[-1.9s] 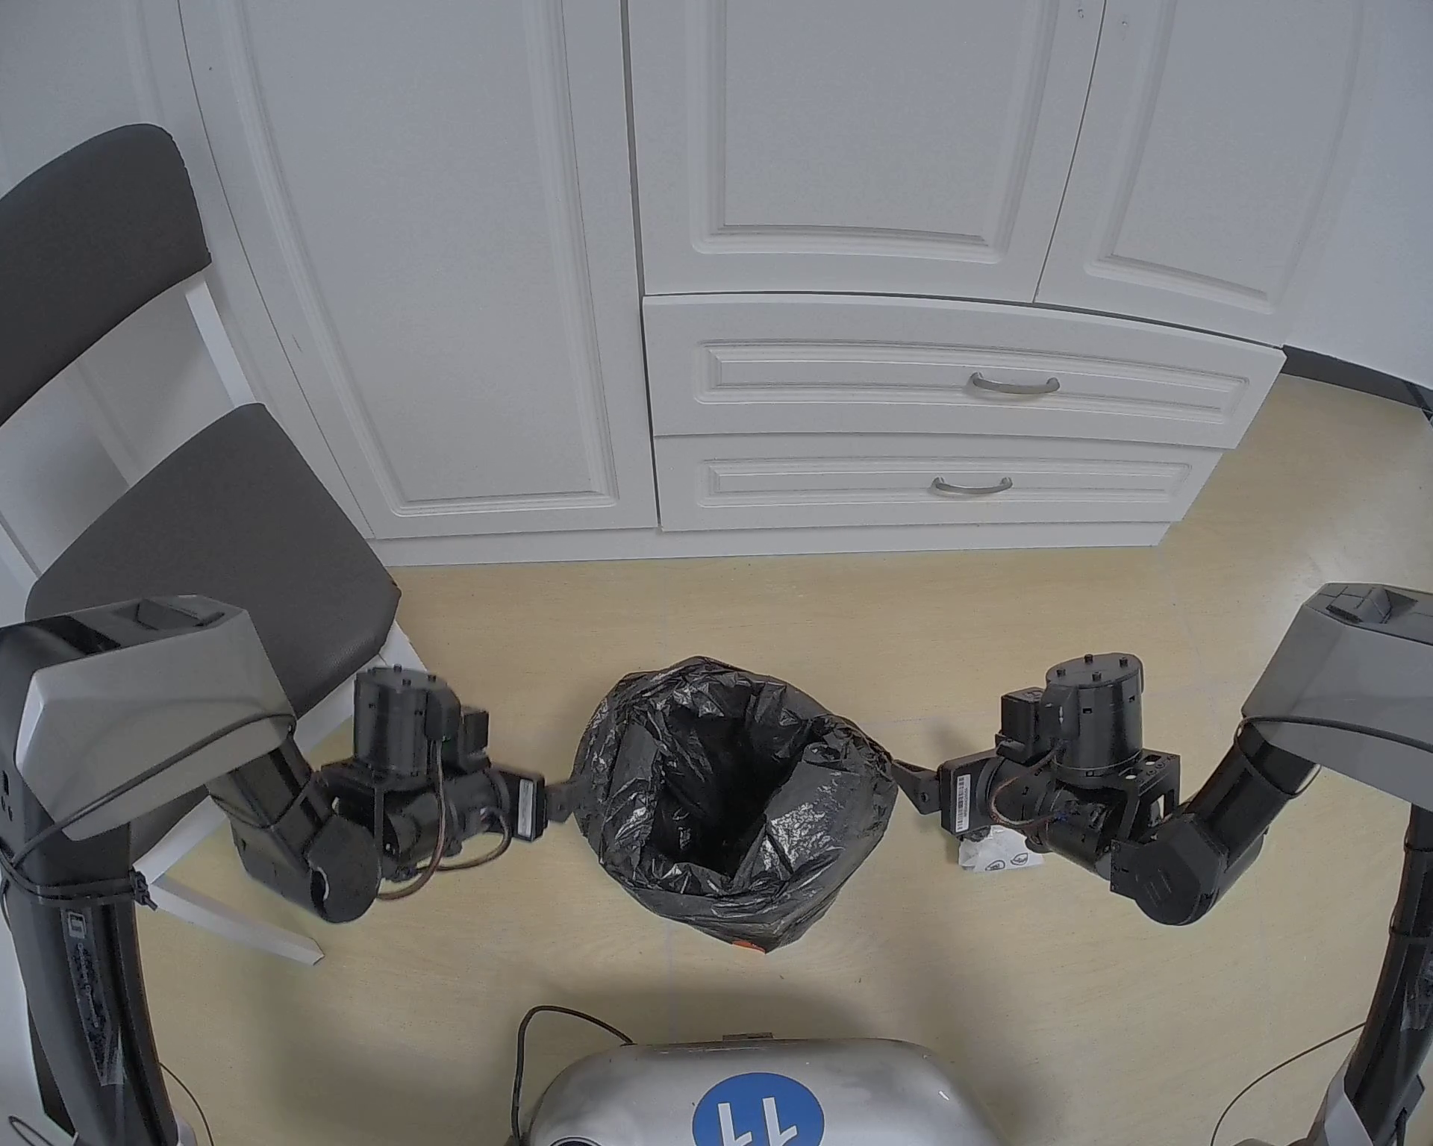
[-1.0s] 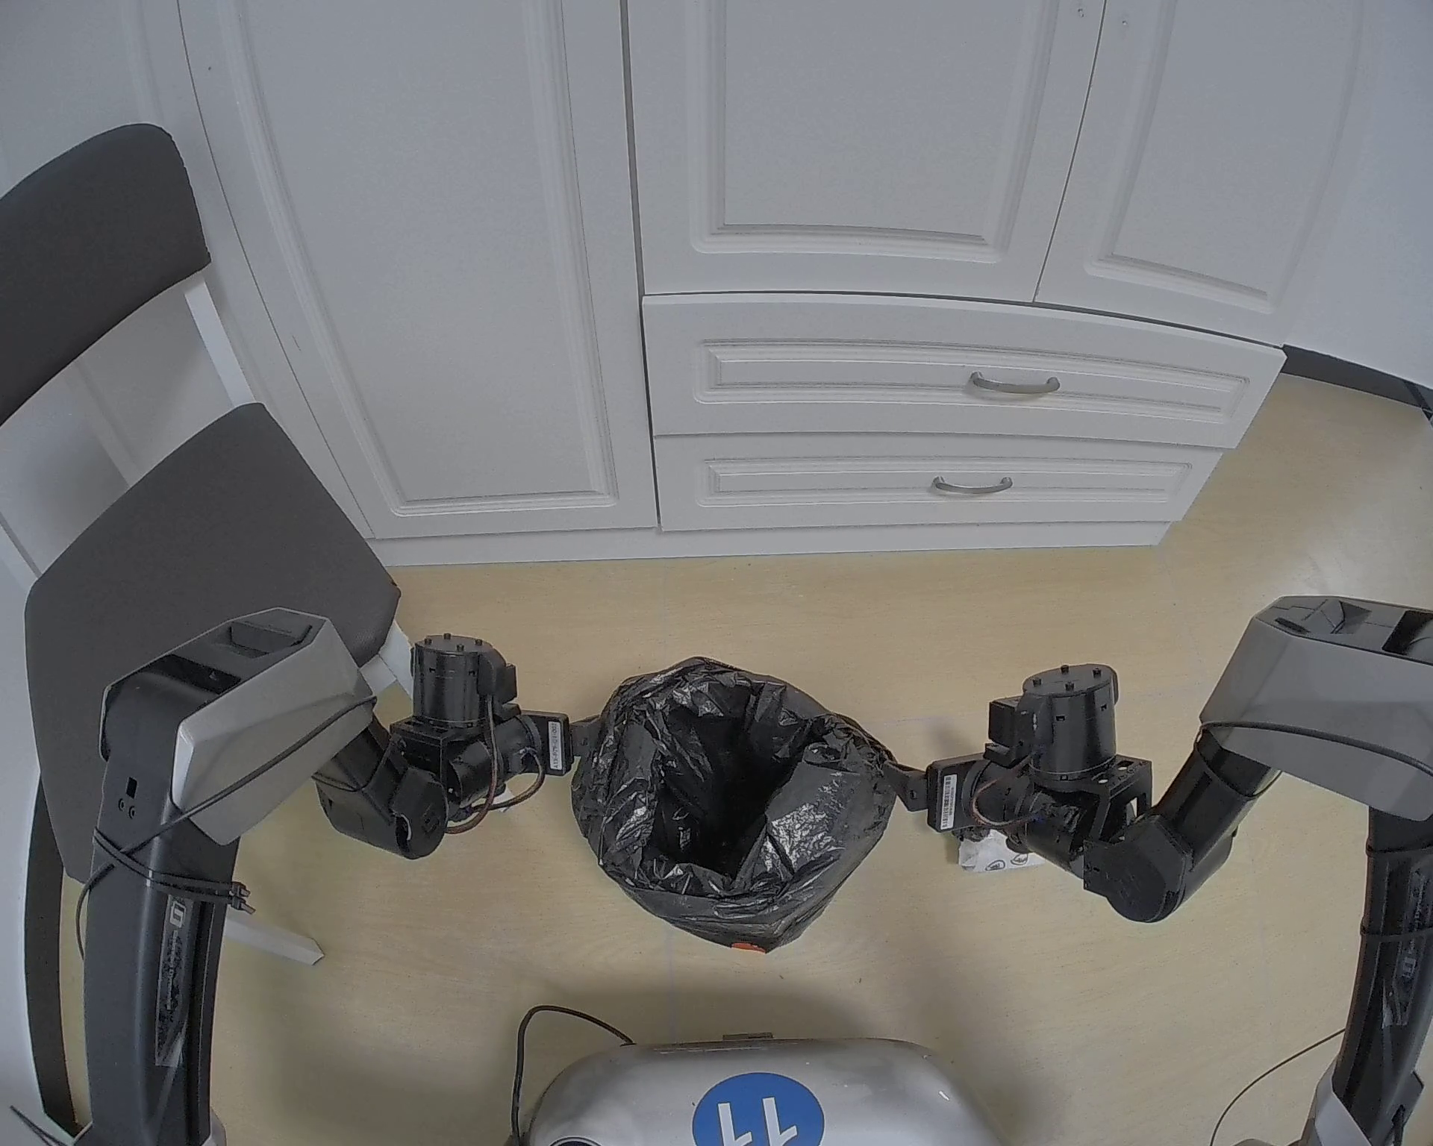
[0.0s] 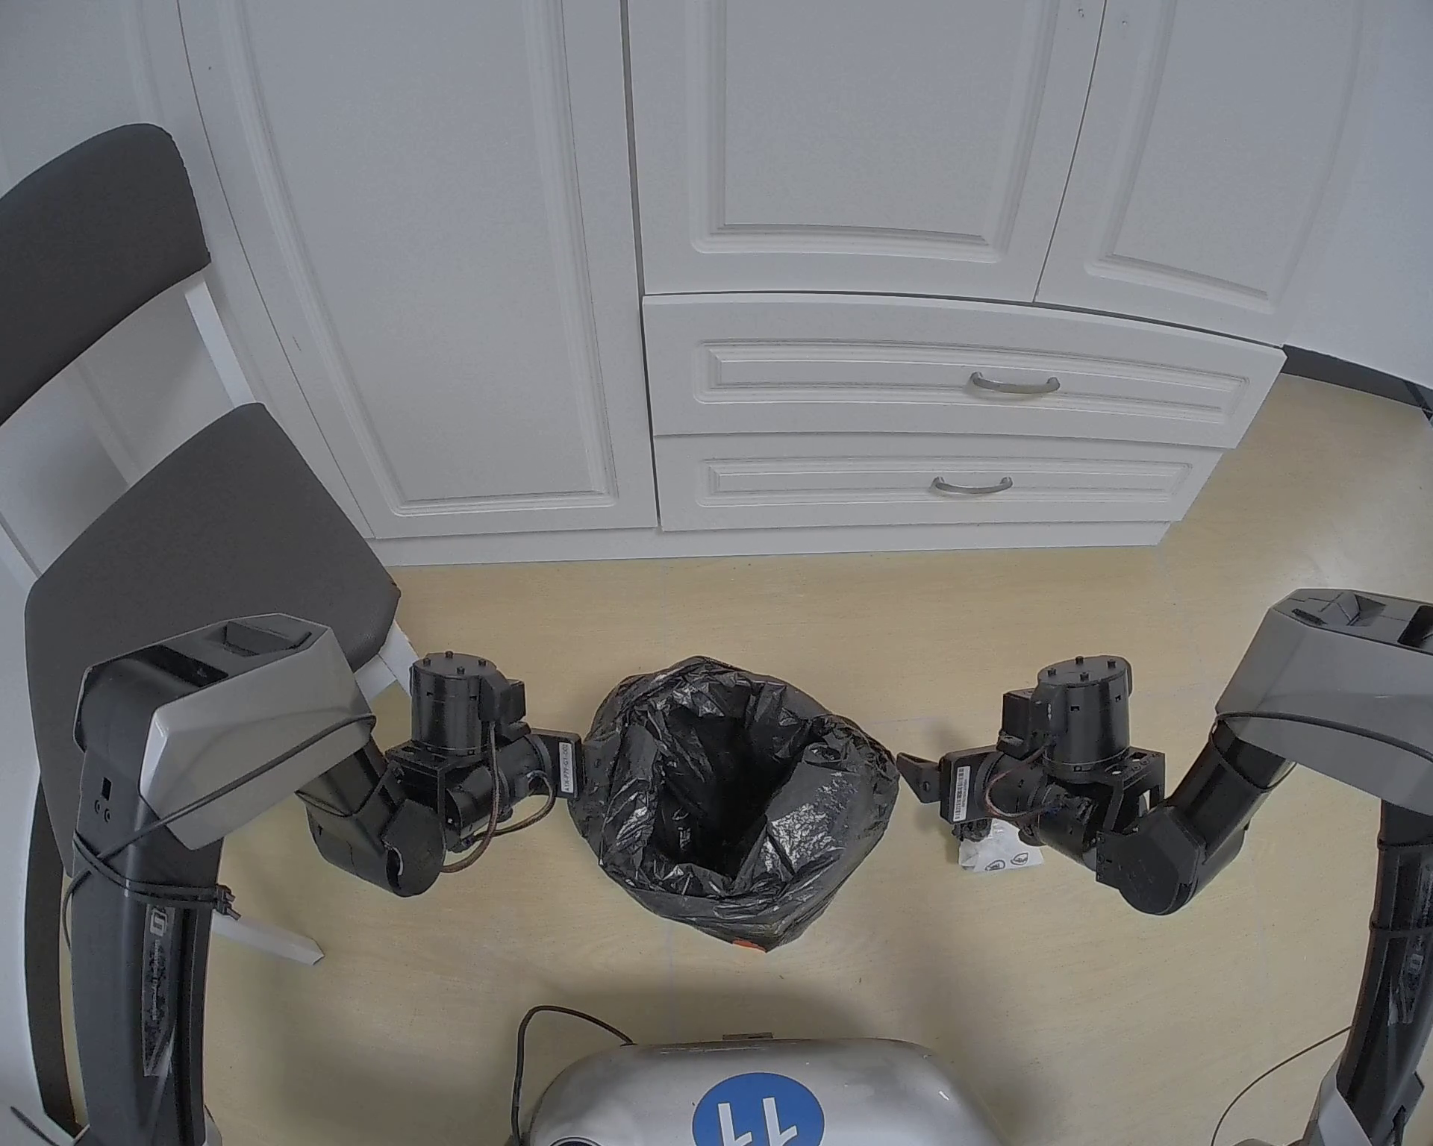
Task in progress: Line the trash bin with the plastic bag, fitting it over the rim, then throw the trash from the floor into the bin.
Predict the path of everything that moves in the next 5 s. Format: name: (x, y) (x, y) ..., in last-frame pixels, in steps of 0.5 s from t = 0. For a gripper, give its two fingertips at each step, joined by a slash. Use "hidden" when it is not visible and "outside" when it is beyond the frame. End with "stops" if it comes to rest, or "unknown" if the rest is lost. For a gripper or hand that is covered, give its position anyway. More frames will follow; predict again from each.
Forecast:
robot's left gripper: (519, 724)/(612, 735) (515, 751)/(604, 761) (515, 738)/(605, 748) (498, 719)/(590, 726) (493, 730)/(580, 735) (503, 759)/(586, 763) (515, 745)/(597, 748) (481, 771)/(569, 777) (454, 765)/(550, 774) (425, 763)/(529, 777) (388, 765)/(489, 776)
robot's right gripper: (905, 758)/(1000, 743) (905, 758)/(1000, 742) (906, 755)/(1001, 739) (908, 749)/(1003, 734) (910, 749)/(1006, 734) (909, 761)/(1003, 745) (912, 765)/(1004, 751) (918, 761)/(1008, 749) (967, 756)/(1058, 733) (921, 792)/(1010, 767) (860, 813)/(941, 791)

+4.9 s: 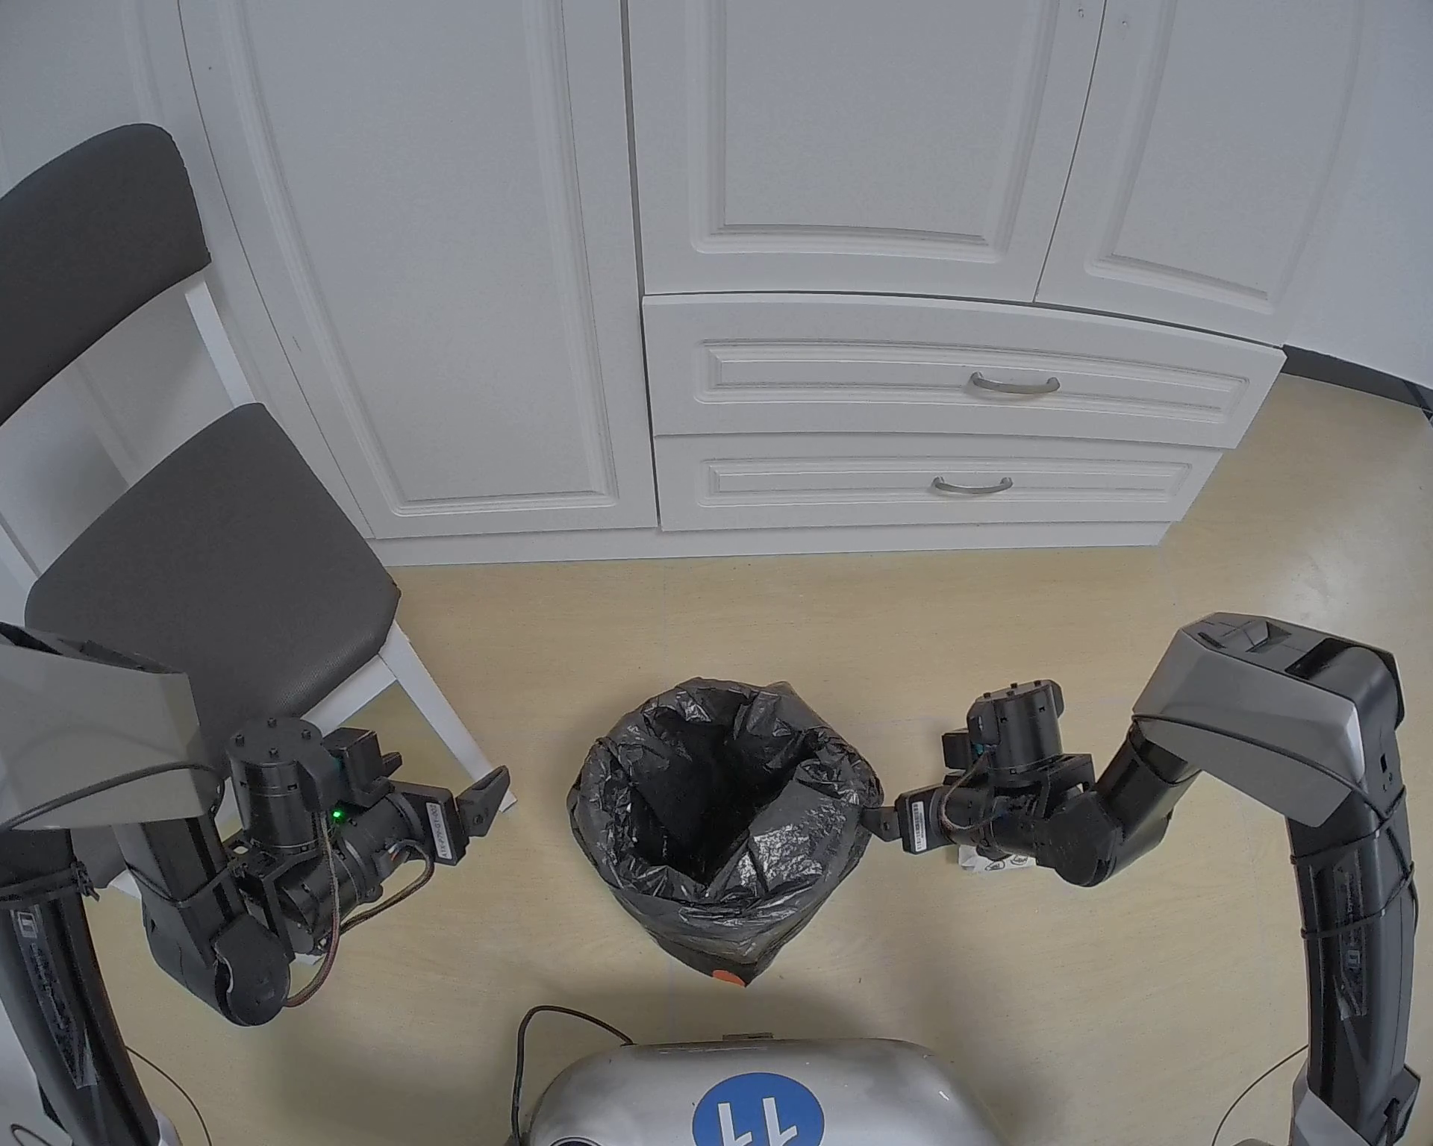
robot's left gripper: (399, 759)/(502, 772) (378, 776)/(478, 786) (374, 774)/(474, 782) (359, 773)/(461, 778) (372, 757)/(479, 772) (439, 753)/(545, 769) (541, 802)/(643, 820) (529, 852)/(628, 878) (520, 856)/(616, 884) (549, 833)/(648, 848) (513, 837)/(610, 856)
robot's right gripper: (864, 813)/(947, 790) (842, 769)/(918, 756) (848, 789)/(923, 783) (879, 764)/(953, 764) (904, 702)/(990, 698) (809, 716)/(915, 715) (806, 711)/(914, 712) (759, 741)/(869, 742) (738, 765)/(849, 764) (732, 817)/(840, 812) (766, 847)/(873, 834)

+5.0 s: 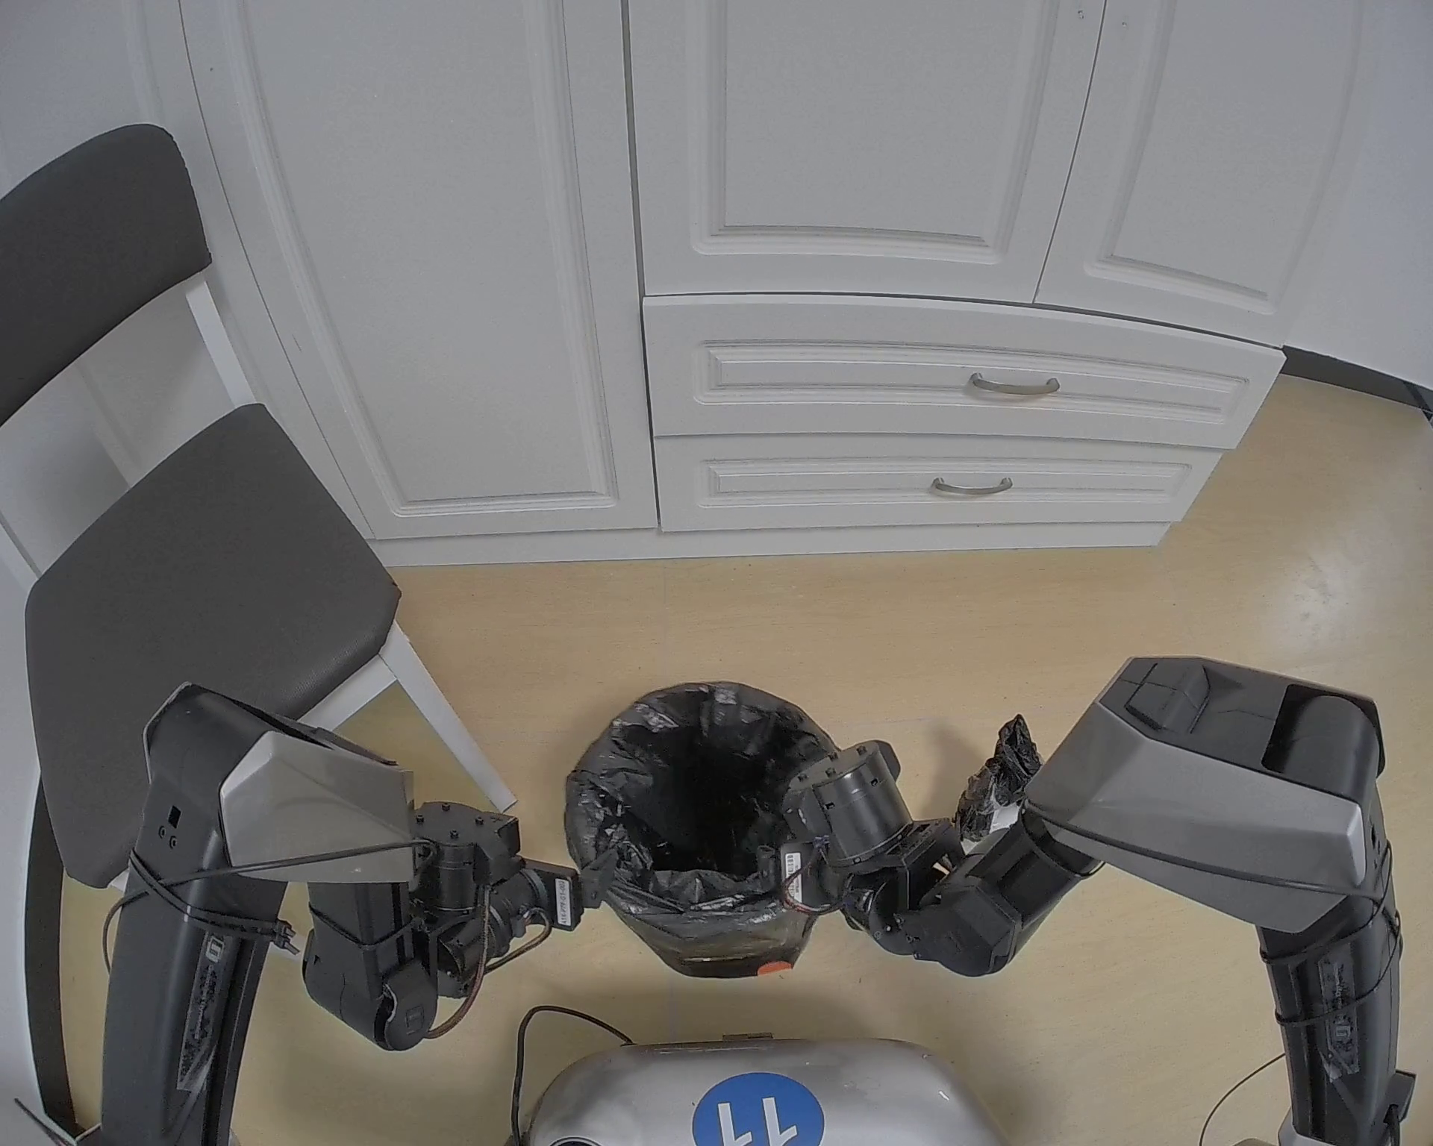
crumpled black wrapper with white label: (1003, 799) (1003, 799) (1003, 799) (1003, 799) (1003, 799) (1008, 799) (1021, 800) (1034, 801) (1040, 768) (1033, 686) (996, 598)
robot's left gripper: (513, 837)/(610, 856) (545, 822)/(644, 832) (555, 801)/(662, 821) (531, 777)/(648, 819) (517, 758)/(635, 801) (499, 740)/(615, 778) (493, 736)/(610, 774) (465, 701)/(587, 743) (426, 673)/(551, 713) (403, 668)/(531, 704) (329, 579)/(464, 607)
robot's right gripper: (766, 847)/(873, 834) (749, 811)/(859, 805) (836, 776)/(952, 740) (1002, 744)/(1095, 707) (983, 747)/(1061, 750) (991, 779)/(1063, 794) (1000, 802)/(1056, 813) (1032, 810)/(1037, 812) (1029, 761)/(1033, 763) (1033, 678)/(1038, 680) (996, 586)/(1002, 586)

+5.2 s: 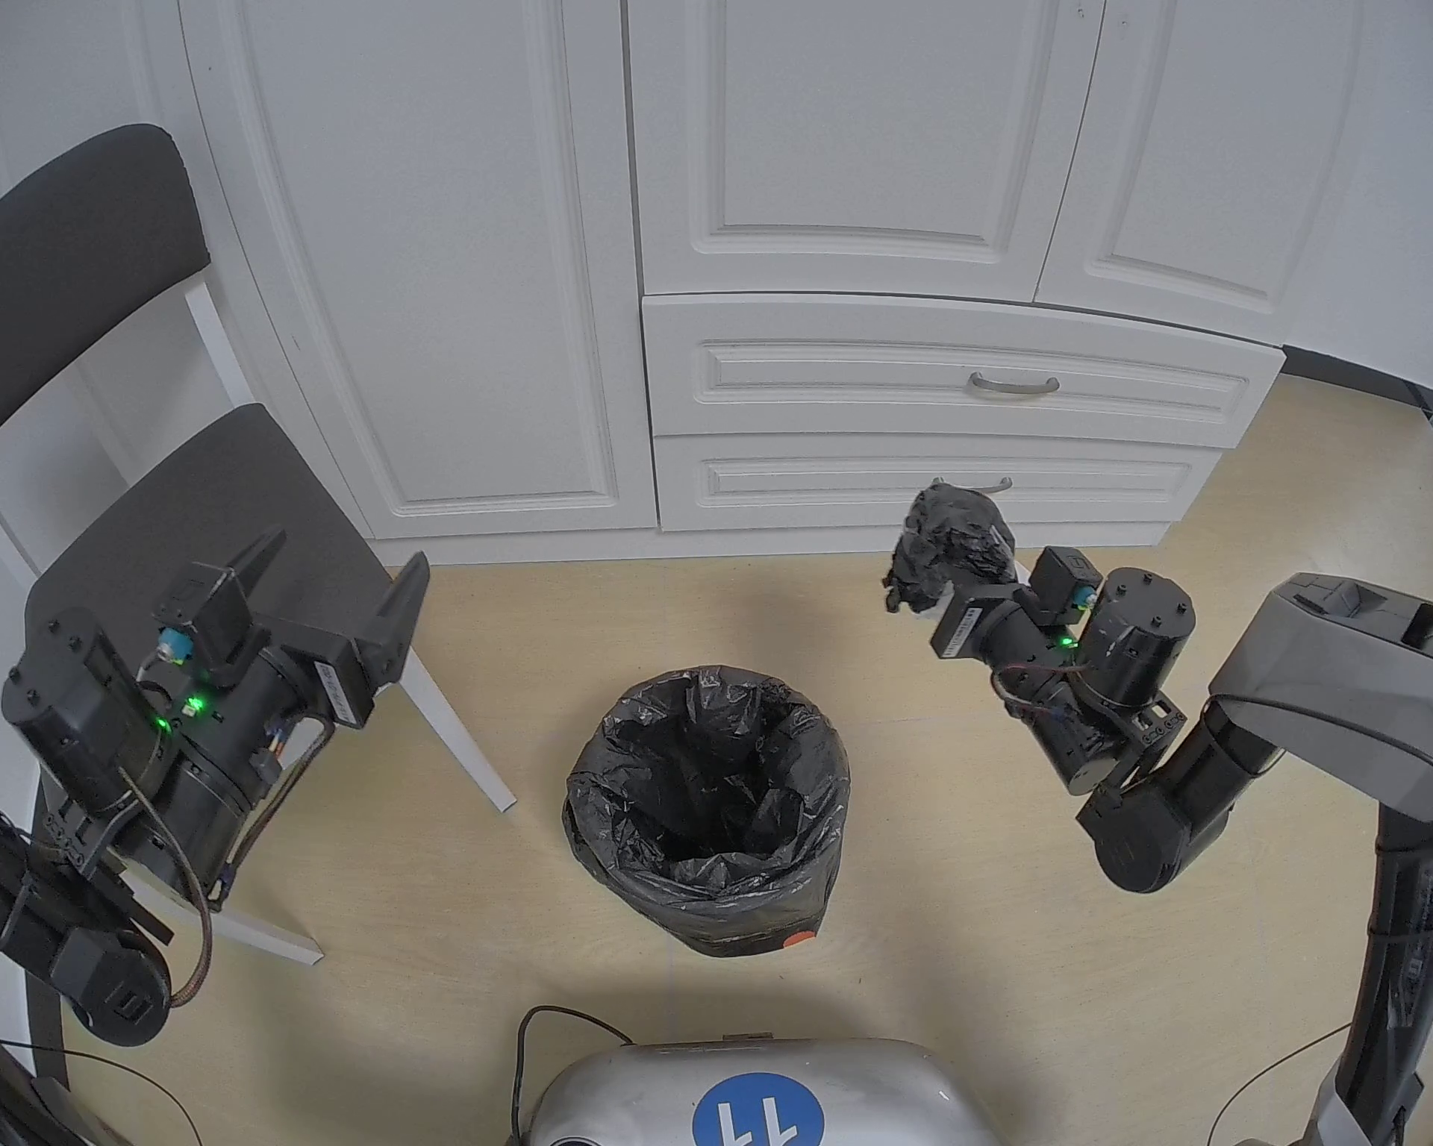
crumpled black wrapper with white label: (952, 553) (797, 654) (701, 763) (722, 768) (727, 777) (709, 789) (699, 796) stops
robot's left gripper: (278, 534)/(415, 559) (124, 456)/(256, 474) (84, 446)/(212, 458) (86, 451)/(214, 464) (86, 452)/(214, 465) (86, 452)/(214, 465) (93, 457)/(223, 473) (149, 525)/(286, 563) (182, 456)/(315, 494) outside/(33, 375) outside
robot's right gripper: (947, 547)/(955, 547) (791, 648)/(800, 647) (691, 752)/(698, 752) (710, 752)/(716, 753) (724, 763)/(730, 764) (672, 764)/(757, 776) (687, 739)/(783, 748) (961, 637)/(1070, 616) (1125, 549)/(1229, 547) (1425, 289)/outside outside

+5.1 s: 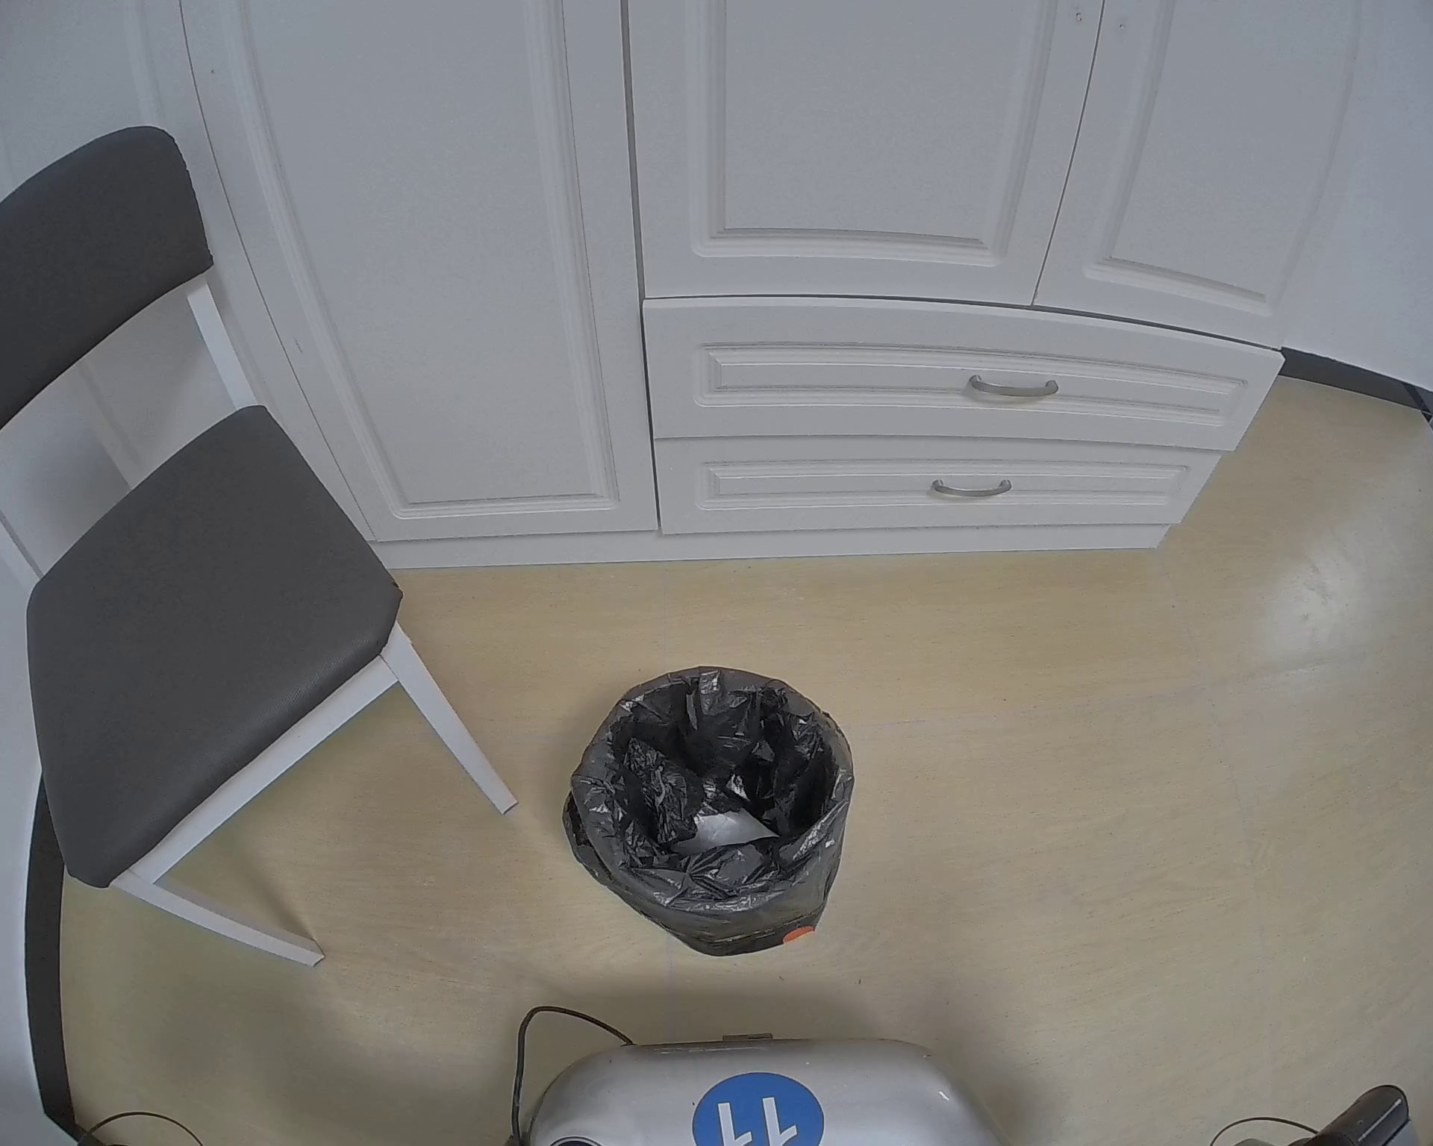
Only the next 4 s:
robot's left gripper: outside outside outside (11, 939)/(107, 969) (36, 945)/(134, 987) (64, 961)/(168, 1015) stops
robot's right gripper: outside outside outside (1411, 898)/outside (1376, 934)/outside (1366, 943)/outside (1330, 980)/(1409, 924) stops

